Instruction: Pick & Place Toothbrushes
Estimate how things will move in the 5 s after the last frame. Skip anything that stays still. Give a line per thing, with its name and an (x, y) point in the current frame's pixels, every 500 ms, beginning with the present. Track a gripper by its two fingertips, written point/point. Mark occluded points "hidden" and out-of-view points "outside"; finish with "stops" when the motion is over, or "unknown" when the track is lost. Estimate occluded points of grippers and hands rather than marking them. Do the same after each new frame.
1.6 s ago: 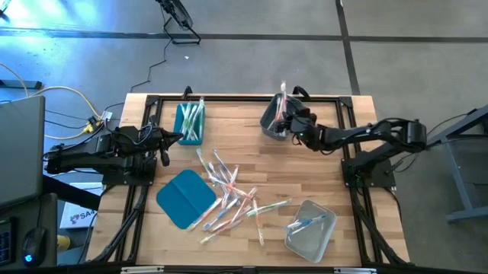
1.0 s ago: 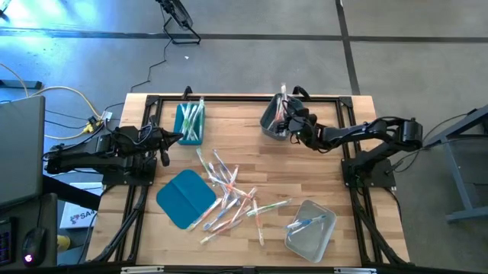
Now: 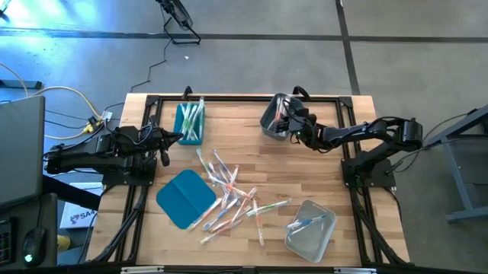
robot's left gripper: (183, 134)/(183, 135) (183, 134)/(183, 135) (183, 134)/(183, 135) (183, 134)/(183, 135) (183, 134)/(183, 135) (184, 136)/(184, 136) (190, 140)/(190, 140) (194, 144)/(194, 144) (196, 145)/(196, 145) (196, 145)/(196, 145) (201, 144)/(201, 145)
robot's right gripper: (280, 114)/(288, 114) (279, 117)/(285, 116) (275, 118)/(277, 117) (272, 125)/(273, 124) (272, 125)/(273, 124) (271, 127)/(272, 125) (273, 134)/(274, 133) (279, 134)/(279, 133) (289, 129)/(289, 128) stops

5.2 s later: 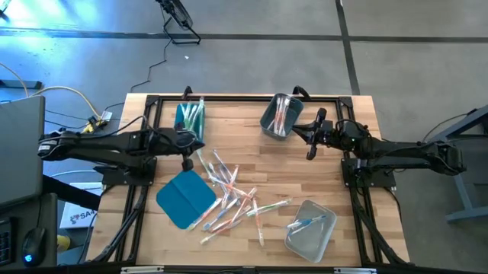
robot's left gripper: (204, 144)/(205, 145) (209, 144)/(209, 144) (211, 146)/(211, 146) (207, 150)/(206, 157) (203, 156)/(202, 163) (205, 160)/(204, 166) (206, 163)/(204, 170) (205, 163)/(204, 170) (206, 162)/(205, 169) stops

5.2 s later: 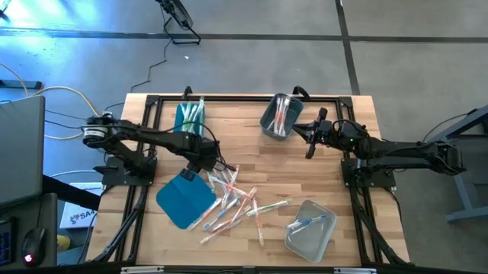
wrapped green toothbrush: (208, 168) (208, 168) (208, 167) (209, 168) (209, 169) (208, 170) (205, 164) (201, 153) (197, 142) (201, 116) (199, 105)
wrapped orange toothbrush: (231, 187) (231, 187) (231, 187) (235, 185) (238, 182) stops
wrapped blue toothbrush: (225, 167) (226, 167) (227, 167) (232, 164) (240, 161) (244, 159) stops
wrapped blue toothbrush: (220, 180) (220, 180) (222, 178) (226, 175) (230, 171) stops
wrapped orange toothbrush: (230, 186) (230, 186) (230, 186) (234, 184) (237, 182) stops
robot's left gripper: (206, 161)/(202, 167) (207, 161)/(204, 167) (204, 163)/(201, 169) (203, 167)/(202, 169) (198, 170)/(198, 170) (198, 168)/(198, 168) (197, 164)/(197, 164) (189, 158)/(189, 158) (192, 144)/(192, 144) (193, 124)/(193, 124) (194, 117)/(194, 117)

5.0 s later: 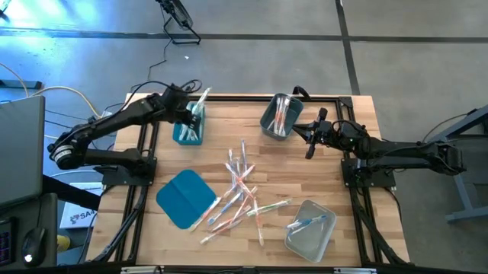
wrapped green toothbrush: (199, 105) (196, 113) (195, 115) (197, 119) stops
robot's left gripper: (194, 117)/(194, 117) (193, 123)/(193, 123) (190, 124)/(190, 124) (188, 123)/(192, 124) (190, 118)/(195, 120) (192, 113)/(197, 115) (192, 115)/(192, 116) (193, 126)/(193, 126) (200, 138)/(200, 138) (204, 146)/(204, 146) (204, 146)/(204, 146)

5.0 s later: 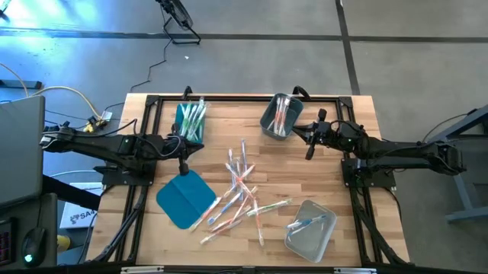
robot's left gripper: (204, 146)/(204, 146) (204, 146)/(204, 146) (200, 145)/(200, 145) (186, 142)/(186, 142) (180, 139)/(180, 139) stops
robot's right gripper: (291, 129)/(292, 128) (291, 129)/(292, 127) (291, 129)/(292, 128) (291, 130)/(291, 129) (278, 136)/(278, 136) (256, 143)/(256, 143) (247, 161)/(247, 161) (245, 176)/(245, 176) (237, 179)/(237, 179) (236, 173)/(237, 169) (233, 178)/(236, 169)

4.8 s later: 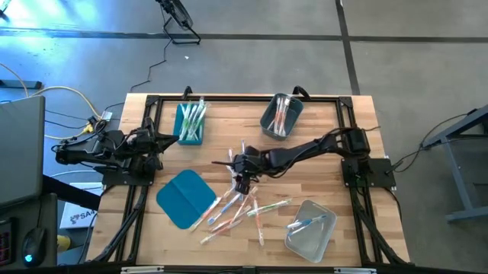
wrapped orange toothbrush: (239, 181) (239, 181) (239, 181) (240, 176) (242, 155) (247, 138) (256, 132) (267, 126) (274, 117) (282, 108) (283, 103)
robot's right gripper: (234, 178)/(237, 169) (234, 179)/(236, 170) (233, 178)/(235, 172) (233, 175)/(233, 174) (231, 160)/(232, 159) (244, 138)/(244, 137) (254, 124)/(255, 123) (267, 137)/(267, 137) (269, 131)/(270, 131) (278, 105)/(279, 105) (282, 94)/(283, 93)

